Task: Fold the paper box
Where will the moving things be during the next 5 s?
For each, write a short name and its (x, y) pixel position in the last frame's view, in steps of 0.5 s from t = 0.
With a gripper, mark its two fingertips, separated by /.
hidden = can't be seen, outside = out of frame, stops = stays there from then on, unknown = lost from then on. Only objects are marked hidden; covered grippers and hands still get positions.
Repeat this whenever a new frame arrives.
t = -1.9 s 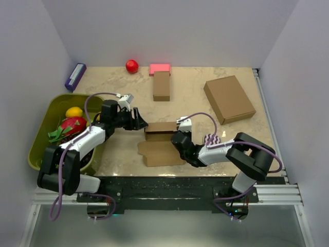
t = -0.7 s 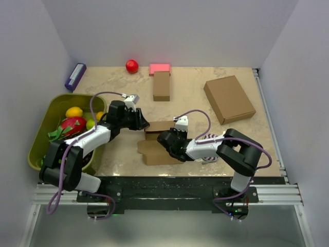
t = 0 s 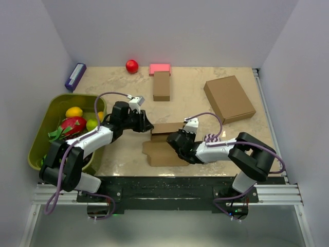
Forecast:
brown cardboard box with hinged lid: (167, 144) (170, 141) (170, 141) (170, 141) (170, 142) (172, 149) (175, 156) (177, 156) (174, 149) (168, 140) (164, 137)
robot's left gripper: (150, 126)/(153, 127) (149, 128)/(152, 129) (145, 116)/(153, 118) (143, 111)/(152, 116) (147, 113)/(156, 119) (156, 119)/(163, 131) (158, 126)/(165, 139) (158, 132)/(162, 140) (161, 142)/(161, 142) (149, 133)/(149, 133) (147, 132)/(147, 132)
robot's right gripper: (187, 132)/(188, 132) (184, 134)/(199, 134) (188, 135)/(203, 135) (186, 133)/(197, 133) (189, 130)/(190, 130) (186, 131)/(186, 131) (183, 137)/(184, 137) (184, 137)/(185, 136) (183, 132)/(193, 129) (191, 116)/(206, 117) (178, 130)/(189, 133)

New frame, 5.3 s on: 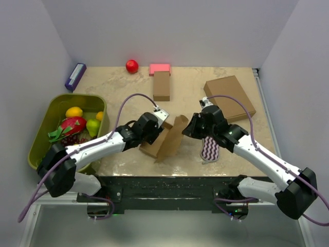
brown cardboard box with hinged lid: (164, 139) (165, 135) (166, 140) (167, 144) (167, 144) (169, 144) (170, 141) (167, 139) (166, 134) (169, 124) (171, 125)
robot's left gripper: (145, 127)/(153, 134) (142, 108)/(155, 119) (144, 108)/(154, 122) (147, 116)/(155, 128) (150, 122)/(153, 127) (155, 128)/(155, 128) (150, 124)/(150, 124) (148, 124)/(149, 125) (147, 121)/(147, 121) (147, 119)/(149, 119) (138, 113)/(152, 118)
robot's right gripper: (183, 132)/(184, 132) (180, 123)/(180, 123) (177, 126)/(177, 126) (177, 129)/(177, 128) (176, 129)/(176, 129) (176, 129)/(176, 128) (177, 121)/(191, 112) (190, 126)/(207, 124) (196, 127)/(213, 127) (196, 129)/(213, 130) (197, 138)/(214, 139)

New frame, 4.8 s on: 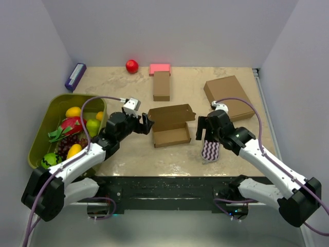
purple and white zigzag sponge: (210, 148) (210, 148) (211, 148) (211, 147) (203, 132) (180, 137) (172, 136) stops
robot's left gripper: (141, 116)/(153, 121) (135, 108)/(149, 115) (135, 108)/(149, 116) (135, 108)/(149, 116) (135, 109)/(149, 117) (135, 108)/(149, 116) (135, 108)/(149, 116) (135, 109)/(150, 117) (135, 108)/(150, 117) (136, 109)/(150, 117) (143, 111)/(156, 120)
robot's right gripper: (197, 134)/(214, 135) (198, 144)/(213, 145) (204, 145)/(213, 147) (208, 145)/(208, 145) (204, 131)/(204, 131) (180, 135)/(180, 135) (173, 135)/(173, 135) (175, 130)/(175, 130) (172, 130)/(172, 130) (173, 128)/(173, 128) (193, 109)/(205, 117)

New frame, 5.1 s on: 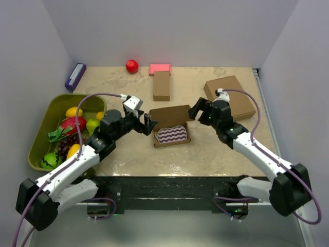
brown cardboard box with hinged lid: (171, 125) (171, 125) (170, 126) (170, 126) (170, 126) (171, 125) (174, 124) (173, 123) (174, 126) (175, 129) (176, 133)
robot's left gripper: (144, 112)/(157, 121) (137, 117)/(152, 122) (136, 125)/(150, 128) (141, 121)/(152, 124) (146, 123)/(151, 124) (153, 124)/(154, 124) (154, 121)/(154, 121) (155, 115)/(155, 115) (159, 118)/(159, 118) (159, 120)/(159, 120) (160, 125)/(160, 125)
robot's right gripper: (189, 111)/(204, 115) (186, 115)/(202, 112) (185, 119)/(199, 113) (185, 118)/(197, 112) (186, 117)/(194, 114) (188, 116)/(192, 114) (188, 119)/(188, 119) (187, 121)/(187, 120) (189, 125)/(189, 125) (189, 127)/(189, 127) (190, 133)/(190, 133)

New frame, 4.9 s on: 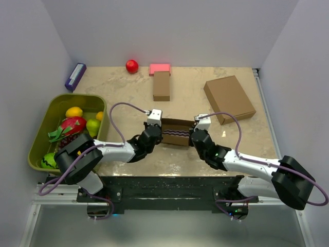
brown cardboard box with hinged lid: (176, 132) (176, 136) (175, 136) (174, 136) (173, 137) (173, 137) (173, 138) (172, 141) stops
robot's left gripper: (160, 124)/(160, 125) (154, 132)/(161, 133) (150, 131)/(163, 135) (146, 129)/(160, 137) (151, 111)/(165, 115) (150, 118)/(163, 123) (147, 126)/(160, 130) (145, 134)/(157, 137) (146, 132)/(158, 135) (144, 139)/(156, 141) (144, 141)/(155, 143)
robot's right gripper: (190, 132)/(190, 132) (190, 136)/(193, 136) (188, 138)/(200, 137) (187, 126)/(201, 125) (172, 115)/(183, 114) (169, 124)/(180, 123) (171, 131)/(181, 130) (174, 139)/(183, 138) (176, 134)/(188, 133) (182, 137)/(192, 136) (182, 142)/(191, 142)

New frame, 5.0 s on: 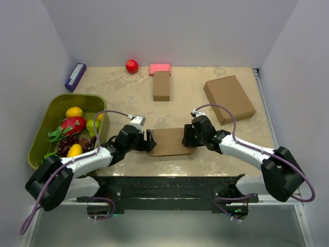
brown cardboard box with hinged lid: (172, 142) (171, 142) (170, 143) (169, 143) (169, 145) (170, 148) (170, 149) (170, 148) (170, 148) (173, 147) (175, 146)
robot's left gripper: (144, 141)/(155, 143) (144, 138)/(157, 141) (145, 116)/(158, 121) (143, 117)/(155, 122) (144, 119)/(156, 125) (146, 120)/(157, 125) (146, 120)/(157, 126) (142, 140)/(153, 141) (151, 145)/(159, 144) (157, 145)/(162, 143) (159, 144)/(163, 141)
robot's right gripper: (183, 142)/(191, 142) (181, 142)/(194, 141) (180, 139)/(191, 140) (180, 139)/(186, 141) (181, 141)/(186, 142) (186, 144)/(186, 144) (188, 145)/(188, 145) (188, 144)/(188, 144) (188, 144)/(188, 144) (190, 142)/(195, 142) (179, 141)/(192, 131)

